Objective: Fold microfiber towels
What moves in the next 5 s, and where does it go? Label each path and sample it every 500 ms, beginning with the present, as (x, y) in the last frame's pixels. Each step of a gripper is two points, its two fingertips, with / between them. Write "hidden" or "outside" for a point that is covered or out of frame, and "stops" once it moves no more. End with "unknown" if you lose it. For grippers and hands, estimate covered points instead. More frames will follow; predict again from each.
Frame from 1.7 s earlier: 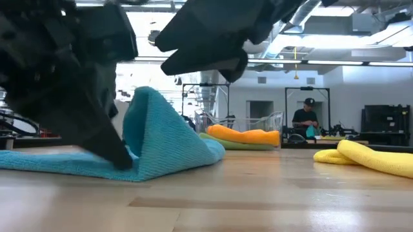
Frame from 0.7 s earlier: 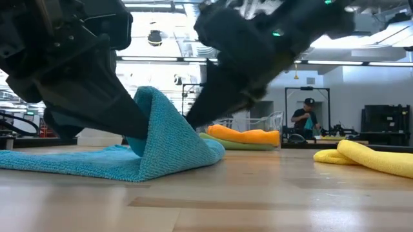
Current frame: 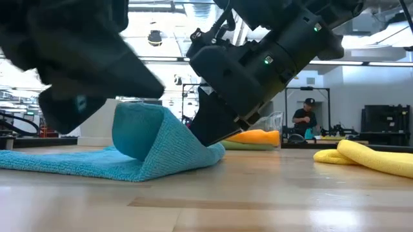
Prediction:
blue microfiber towel: (127, 150) (127, 150) (126, 152) (124, 155) (122, 157) (121, 158) (121, 158) (121, 158) (120, 158) (116, 160) (116, 159)
robot's left gripper: (161, 93)/(161, 93) (145, 16)/(145, 16) (142, 115)/(142, 115) (124, 142)/(124, 142) (132, 114)/(132, 114) (145, 79)/(145, 79) (128, 102)/(128, 102) (128, 80)/(128, 80) (130, 40)/(130, 40) (88, 33)/(88, 33) outside
robot's right gripper: (179, 152)/(182, 152) (166, 131)/(170, 133) (170, 112)/(176, 116) (171, 105)/(176, 110) (172, 131)/(178, 135) (185, 159)/(190, 161) (159, 94)/(165, 99) (158, 162)/(164, 163) (125, 123)/(133, 127) (129, 119)/(137, 123) (132, 74)/(140, 81)

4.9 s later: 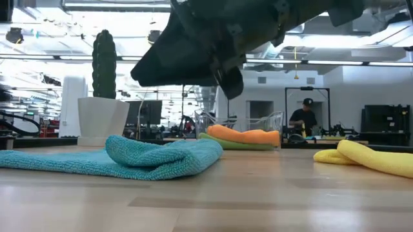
blue microfiber towel: (116, 159) (116, 159) (116, 160) (114, 162) (115, 160) (114, 159) (115, 160) (116, 160) (117, 160) (124, 156) (131, 152)
robot's left gripper: (2, 100)/(2, 99) outside (4, 158)/(12, 152) (8, 156)/(9, 156) outside outside (3, 152)/(25, 138) outside/(11, 166) (17, 166)/(18, 165) outside (66, 108)/(66, 108)
robot's right gripper: (133, 72)/(141, 79) (122, 144)/(132, 147) (110, 112)/(120, 118) (109, 167)/(119, 167) (111, 62)/(118, 68) (111, 47)/(115, 51) (112, 48)/(115, 52) (119, 62)/(122, 65) (134, 161)/(136, 161) (124, 111)/(126, 112) (147, 128)/(148, 128)

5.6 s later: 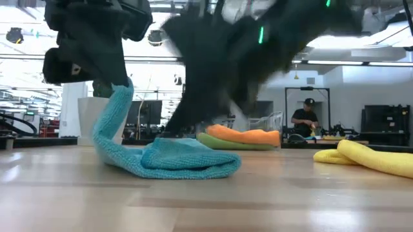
blue microfiber towel: (158, 150) (161, 148) (166, 145) (172, 147) (176, 149) (180, 149) (187, 153) stops
robot's left gripper: (123, 88)/(123, 88) (129, 82)/(129, 82) (155, 83)/(155, 83) (188, 104)/(188, 104) (203, 102)/(203, 102) (210, 105)/(210, 105) (216, 124)/(216, 124) (221, 122)/(227, 114) (208, 129)/(227, 103) (142, 49)/(147, 30) (42, 126)/(40, 119)
robot's right gripper: (163, 131)/(165, 132) (186, 149)/(187, 149) (184, 153)/(185, 153) (188, 157)/(189, 157) (191, 150)/(195, 150) (233, 130)/(237, 130) (237, 152)/(240, 151) (230, 167)/(234, 165) (256, 128)/(258, 128) (175, 62)/(179, 67) (197, 129)/(201, 130)

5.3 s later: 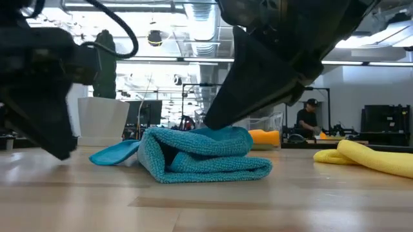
blue microfiber towel: (190, 155) (190, 155) (192, 154) (203, 151) (205, 150) (206, 153) (206, 156) (208, 159) (213, 164) stops
robot's left gripper: (66, 158)/(70, 151) (102, 155)/(109, 148) (107, 166)/(111, 162) (134, 128)/(134, 128) (170, 110)/(170, 110) (168, 118)/(178, 107) (166, 87)/(184, 57) (187, 110)/(195, 90) (183, 158)/(190, 149) (186, 158)/(193, 150) (192, 144)/(199, 134)
robot's right gripper: (206, 123)/(210, 125) (210, 126)/(214, 128) (211, 127)/(215, 128) (212, 128)/(216, 129) (217, 130)/(220, 131) (222, 135)/(225, 136) (217, 124)/(220, 125) (222, 158)/(228, 159) (223, 85)/(224, 87) (256, 171)/(258, 172) (203, 119)/(205, 121)

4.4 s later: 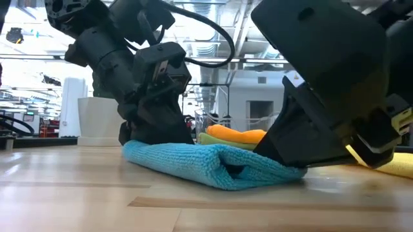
blue microfiber towel: (213, 164) (214, 163) (215, 163) (217, 162) (221, 161) (235, 165) (242, 167) (238, 164) (215, 154) (188, 143) (196, 148)
robot's left gripper: (185, 158)/(191, 150) (194, 142)/(201, 132) (186, 138)/(193, 133) (178, 165)/(182, 164) (173, 170)/(178, 168) (169, 174)/(176, 170) (165, 176)/(173, 171) (167, 156)/(173, 151) (136, 102)/(139, 100) (111, 59)/(114, 55) (112, 56)/(115, 53)
robot's right gripper: (255, 182)/(258, 182) (213, 90)/(216, 92) (217, 154)/(220, 156) (236, 90)/(239, 94) (308, 57)/(324, 73) (304, 145)/(362, 176) (330, 166)/(380, 184) (308, 172)/(336, 179) (277, 161)/(279, 161) (230, 125)/(231, 125) (238, 137)/(257, 138)

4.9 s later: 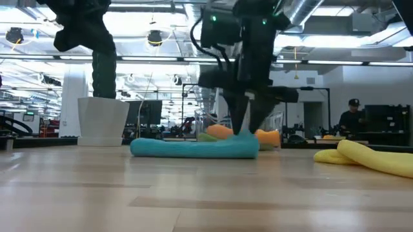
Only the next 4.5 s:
blue microfiber towel: (196, 148) (196, 148) (208, 148) (198, 123) (205, 115) (224, 120) (239, 124) (239, 128) stops
robot's left gripper: (112, 55)/(114, 51) (114, 58)/(117, 54) (114, 59)/(117, 55) (114, 59)/(117, 55) (114, 58)/(118, 55) (115, 60)/(119, 57) (116, 61)/(120, 59) (116, 61)/(120, 58) (116, 62)/(119, 59) (113, 62)/(122, 53)
robot's right gripper: (235, 133)/(250, 134) (228, 151)/(254, 155) (244, 160)/(245, 160) (206, 112)/(207, 112) (221, 93)/(221, 94) (248, 106)/(249, 107) (254, 116)/(257, 116) (259, 109)/(269, 109) (290, 59)/(300, 62) outside

